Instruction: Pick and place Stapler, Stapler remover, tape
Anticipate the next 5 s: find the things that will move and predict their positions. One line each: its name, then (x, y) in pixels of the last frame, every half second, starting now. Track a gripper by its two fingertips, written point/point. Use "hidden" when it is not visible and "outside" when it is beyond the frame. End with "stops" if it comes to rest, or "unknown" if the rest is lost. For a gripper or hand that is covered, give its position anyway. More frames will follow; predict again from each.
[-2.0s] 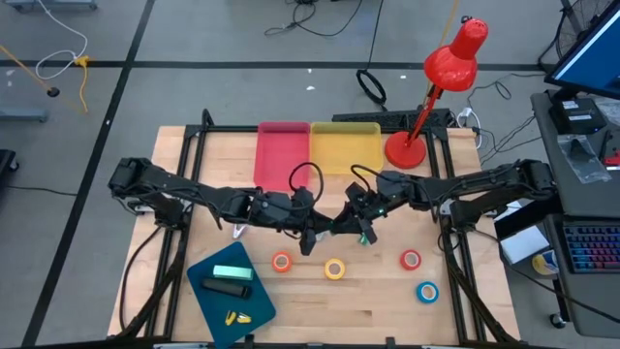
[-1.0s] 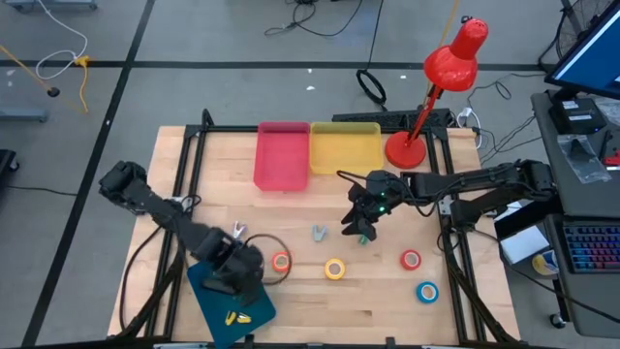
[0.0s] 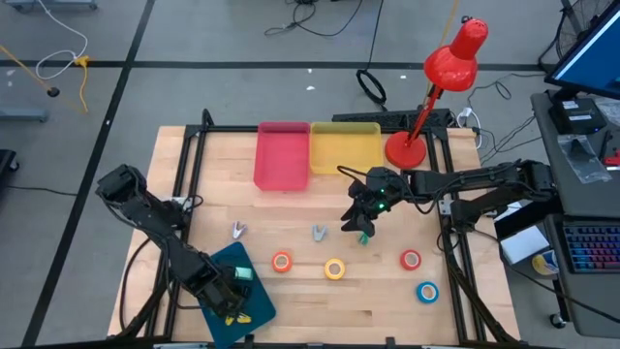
robot's left gripper: (215, 303)/(219, 306) (217, 303)/(222, 306) (216, 301)/(225, 307) (226, 309)/(238, 314) (252, 317)/(262, 320) (291, 305)/(294, 309) (310, 272)/(312, 282) (320, 244)/(323, 255) (319, 230)/(321, 240) (292, 209)/(296, 221) (282, 204)/(286, 216)
robot's right gripper: (340, 229)/(341, 220) (340, 229)/(341, 220) (340, 229)/(341, 220) (342, 230)/(342, 220) (344, 231)/(344, 221) (344, 232)/(345, 221) (355, 236)/(354, 224) (366, 239)/(362, 226) (361, 245)/(353, 232) (366, 244)/(358, 232) (366, 245)/(358, 233)

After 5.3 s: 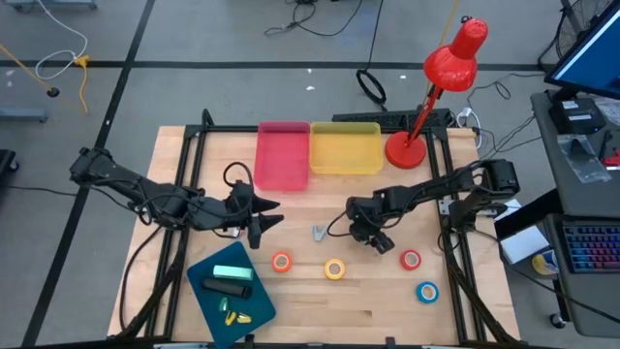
green staple remover: hidden hidden hidden hidden (306, 216) (302, 216) (298, 215) (296, 216) (295, 220) (286, 240) hidden
robot's left gripper: (281, 205)/(286, 217) (281, 205)/(286, 217) (280, 205)/(285, 218) (282, 209)/(287, 222) (292, 218)/(297, 231) (305, 216)/(308, 230) (307, 209)/(311, 223) (308, 216)/(310, 223) (309, 222)/(310, 225) (303, 236)/(304, 239) (252, 288)/(254, 289)
robot's right gripper: (366, 245)/(358, 233) (368, 239)/(362, 230) (360, 233)/(359, 229) (327, 227)/(326, 223) (300, 217)/(299, 213) (298, 215)/(297, 211) (296, 217)/(295, 214) (294, 218)/(293, 215) (295, 222)/(294, 216) (301, 232)/(299, 220) (303, 234)/(300, 219)

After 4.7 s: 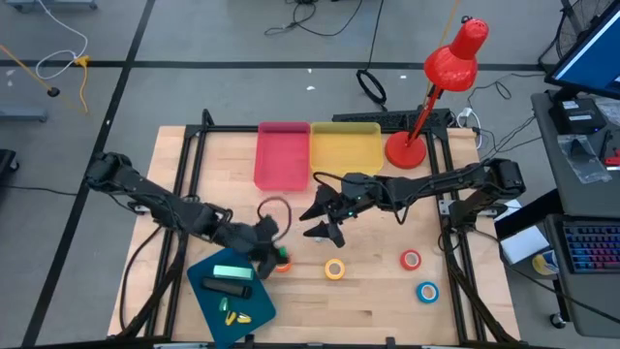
green staple remover: (281, 252) hidden hidden hidden hidden (253, 309) stops
robot's left gripper: (290, 259)/(291, 261) (246, 302)/(248, 303) (251, 316)/(253, 317) (245, 315)/(251, 317) (249, 317)/(256, 319) (274, 268)/(278, 272) (268, 221)/(271, 227) (267, 204)/(270, 210) (269, 197)/(273, 203) stops
robot's right gripper: (302, 234)/(300, 220) (303, 233)/(300, 218) (303, 226)/(301, 211) (303, 226)/(301, 212) (304, 227)/(302, 212) (323, 235)/(320, 220) (359, 242)/(358, 228) (426, 248)/(432, 234) (439, 269)/(450, 258) (429, 287)/(441, 278) (430, 289)/(442, 282)

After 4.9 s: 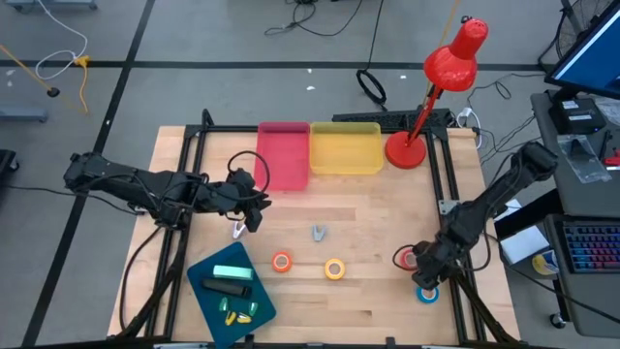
blue tape roll: (427, 292) (427, 292) (425, 295) (392, 263) (358, 231) (346, 232) (338, 232) (337, 234) (336, 235) (336, 235) (332, 236)
robot's left gripper: (270, 196)/(273, 202) (270, 196)/(273, 202) (270, 196)/(274, 202) (283, 201)/(284, 208) (310, 209)/(311, 218) (329, 216)/(329, 226) (334, 223)/(334, 232) (330, 212)/(332, 221) (330, 219)/(331, 229) stops
robot's right gripper: (430, 291)/(442, 283) (428, 292)/(439, 285) (434, 293)/(436, 292) (391, 283)/(392, 283) (351, 232)/(351, 232) (341, 237)/(341, 238) (333, 239)/(333, 240) (333, 240)/(333, 241) (333, 240)/(332, 241) (332, 241)/(332, 242) (328, 239)/(328, 240)

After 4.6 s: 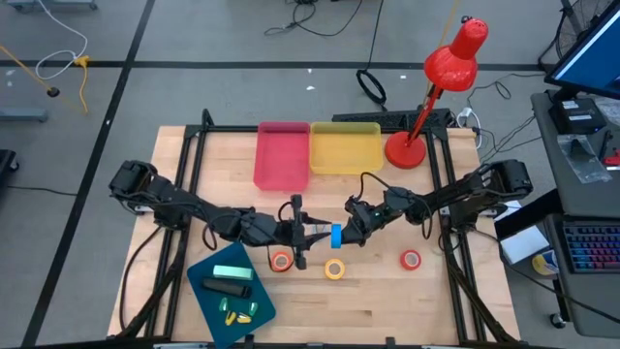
blue tape roll: (336, 236) (331, 236) (325, 237) (302, 197) (278, 151) (273, 144) (271, 141) stops
robot's left gripper: (332, 223)/(333, 232) (332, 222)/(333, 232) (333, 227)/(333, 230) (289, 195)/(290, 197) (273, 142)/(274, 144) (275, 136)/(277, 137) (264, 137)/(267, 139) (264, 133)/(272, 140) (269, 143)/(279, 153) (292, 198)/(296, 215) (299, 213)/(305, 229)
robot's right gripper: (332, 240)/(332, 241) (327, 239)/(327, 240) (326, 239)/(326, 241) (329, 244)/(330, 248) (327, 237)/(327, 240) (325, 228)/(325, 231) (326, 229)/(326, 231) (326, 229)/(326, 231) (329, 233)/(328, 235) (338, 245)/(334, 243) (376, 270)/(378, 271)

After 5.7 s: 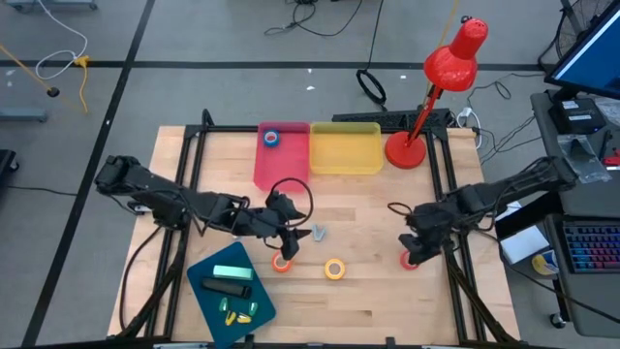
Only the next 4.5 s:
red tape roll: (411, 260) (411, 260) (411, 260) (411, 260) (411, 260) (399, 257) (370, 240) (342, 222) (329, 215) (329, 215)
robot's left gripper: (307, 216)/(312, 231) (308, 211)/(314, 225) (308, 211)/(313, 225) (308, 210)/(313, 226) (308, 211)/(313, 226) (309, 216)/(313, 231) (319, 224)/(320, 240) (325, 215)/(327, 232) stops
robot's right gripper: (409, 266)/(415, 266) (404, 250)/(410, 250) (407, 258)/(413, 258) (399, 262)/(406, 261) (401, 262)/(407, 261) (390, 262)/(392, 261) (347, 223)/(347, 222) (330, 213)/(330, 213) stops

